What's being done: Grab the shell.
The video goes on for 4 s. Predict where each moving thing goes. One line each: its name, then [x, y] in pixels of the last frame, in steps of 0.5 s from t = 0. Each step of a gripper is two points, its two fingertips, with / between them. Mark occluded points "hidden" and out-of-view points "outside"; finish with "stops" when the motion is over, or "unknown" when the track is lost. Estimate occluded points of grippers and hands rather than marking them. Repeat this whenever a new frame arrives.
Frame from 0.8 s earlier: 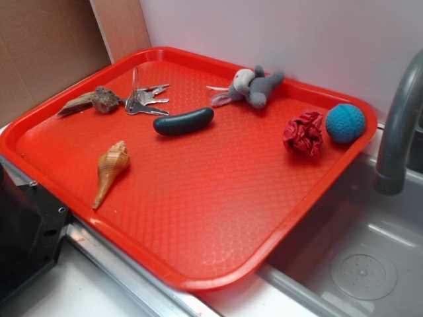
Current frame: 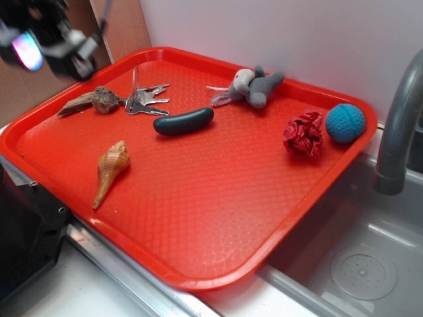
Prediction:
robot's right gripper: [35, 71]/[77, 81] [75, 160]/[114, 173] [70, 194]/[105, 212] [73, 195]/[110, 213] [74, 195]/[113, 211] [75, 195]/[115, 211] [76, 196]/[116, 214] [65, 157]/[106, 166] [95, 162]/[133, 173]

